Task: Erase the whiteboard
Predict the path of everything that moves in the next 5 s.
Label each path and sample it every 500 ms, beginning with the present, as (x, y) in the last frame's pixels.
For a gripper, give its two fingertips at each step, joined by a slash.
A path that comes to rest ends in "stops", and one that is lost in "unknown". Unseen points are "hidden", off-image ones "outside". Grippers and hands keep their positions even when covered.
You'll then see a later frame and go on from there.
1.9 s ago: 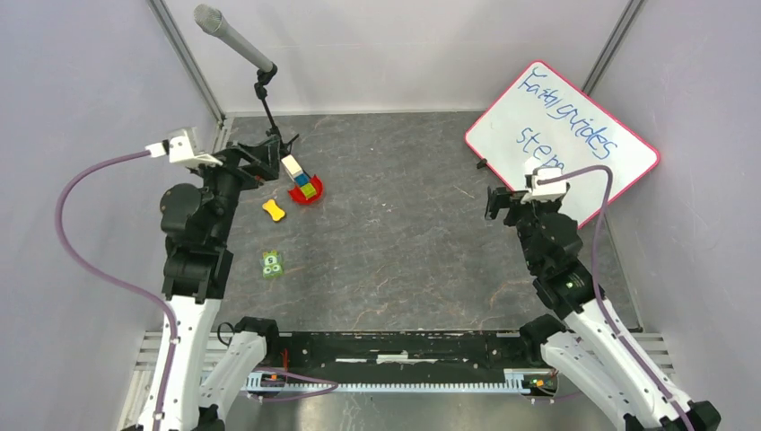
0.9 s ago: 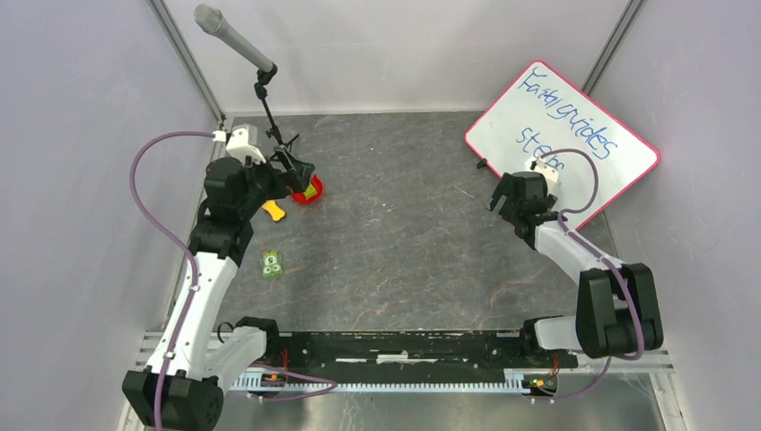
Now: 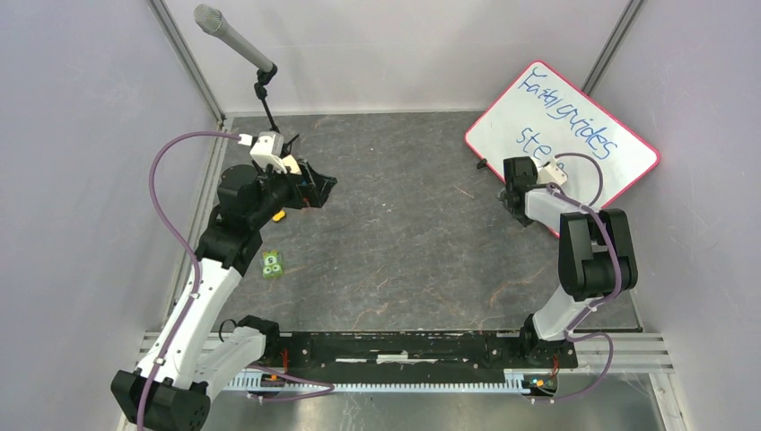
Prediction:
red-framed whiteboard: (560, 144) (560, 144) (560, 144) (559, 146) (547, 160) (531, 177) stops
robot's left gripper: (304, 176)/(333, 178) (304, 176)/(333, 178) (304, 177)/(333, 178) (304, 177)/(333, 179) (304, 178)/(333, 180) (303, 178)/(333, 180) (298, 183)/(328, 182) (271, 204)/(304, 194) (252, 211)/(275, 197) (260, 217)/(277, 203) (268, 221)/(278, 213)
robot's right gripper: (510, 200)/(526, 217) (514, 200)/(527, 214) (518, 202)/(520, 205) (516, 205)/(518, 206) (511, 223)/(513, 224) (502, 241)/(504, 242) (488, 237)/(513, 251) (473, 246)/(505, 247) (448, 249)/(475, 238) (454, 251)/(483, 240) (457, 248)/(487, 238)

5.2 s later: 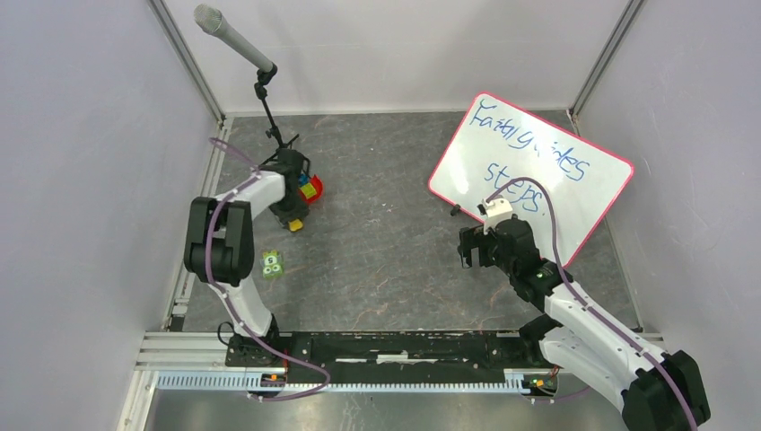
yellow bone-shaped eraser: (293, 221) (394, 252) (421, 254) (432, 252) (437, 245) (438, 244) (447, 229) (468, 196) (475, 186) (474, 191) hidden
robot's left gripper: (288, 227)/(299, 221) (386, 250)/(399, 248) (412, 252)/(424, 252) (420, 255)/(431, 258) (425, 251)/(436, 255) (426, 253)/(437, 256) (416, 247)/(442, 257) (386, 188)/(415, 197) (378, 190)/(406, 204) (370, 192)/(398, 204) (367, 192)/(395, 204)
robot's right gripper: (459, 248)/(489, 238) (466, 244)/(498, 237) (462, 243)/(494, 238) (450, 244)/(474, 244) (441, 246)/(452, 247) (438, 246)/(444, 247) (444, 241)/(444, 241) (477, 183)/(477, 183) (480, 175)/(484, 173) (467, 183)/(485, 176) (472, 190)/(487, 186)

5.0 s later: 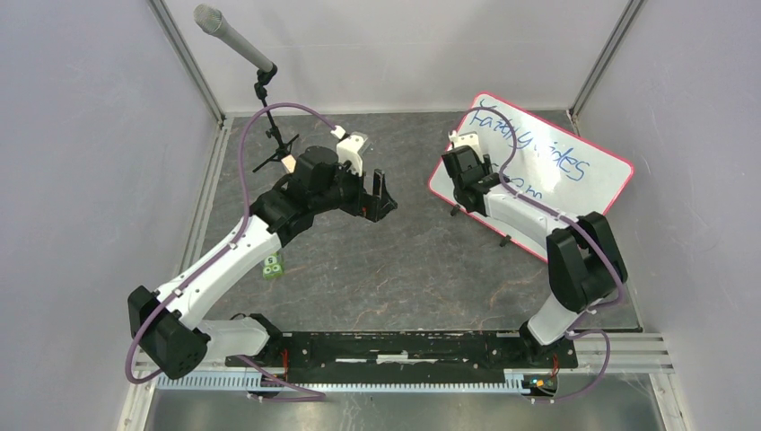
robot's right gripper: (472, 189)/(488, 185) (476, 188)/(488, 187) (476, 183)/(486, 181) (480, 183)/(486, 182) (508, 181)/(515, 182) (518, 189)/(525, 189) (484, 175)/(491, 175) (529, 199)/(536, 200) (518, 199)/(525, 199) (500, 193)/(506, 193) (537, 209)/(544, 210)

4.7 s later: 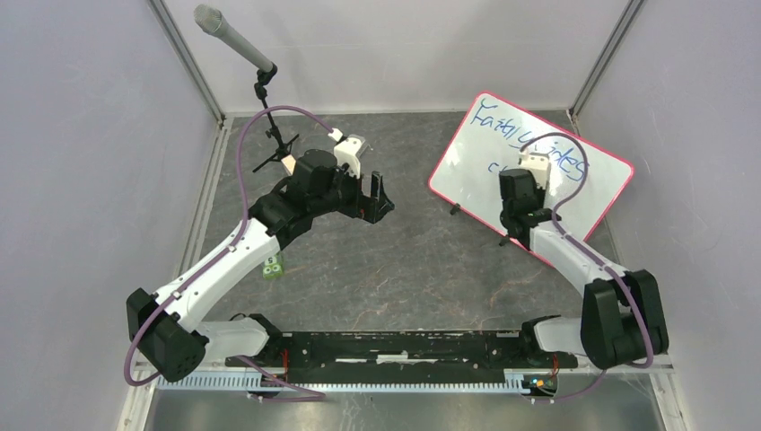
robot's right gripper: (529, 204)/(536, 205) (522, 202)/(529, 203) (507, 191)/(514, 192) (551, 210)/(558, 211) (530, 189)/(536, 190) (526, 182)/(532, 183) (531, 182)/(537, 183) (486, 155)/(493, 156) (511, 164)/(517, 164) (544, 167)/(551, 168) (498, 167)/(504, 167)

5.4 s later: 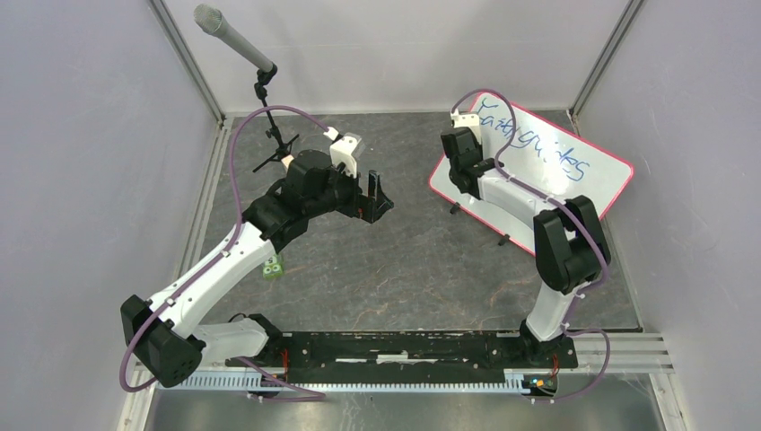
robot's right gripper: (471, 165)/(477, 164) (508, 176)/(514, 176) (565, 184)/(572, 186) (582, 185)/(588, 187) (526, 141)/(532, 142) (536, 139)/(542, 140) (591, 172)/(597, 175) (548, 148)/(555, 150) (535, 136)/(542, 137) (590, 165)/(596, 168) (543, 144)/(550, 145)

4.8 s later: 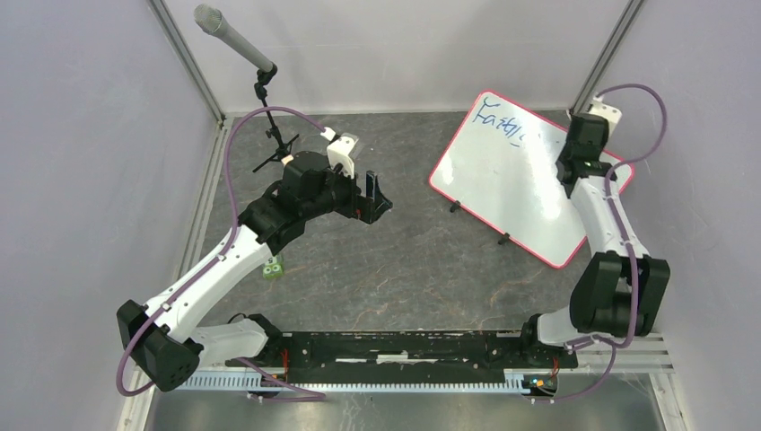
robot's right gripper: (572, 159)/(578, 161) (527, 134)/(533, 135) (578, 155)/(584, 158) (546, 141)/(552, 143) (533, 135)/(539, 137) (578, 163)/(584, 165) (516, 128)/(522, 129) (501, 117)/(507, 118) (540, 143)/(546, 145) (494, 125)/(500, 126) (520, 144)/(526, 145)

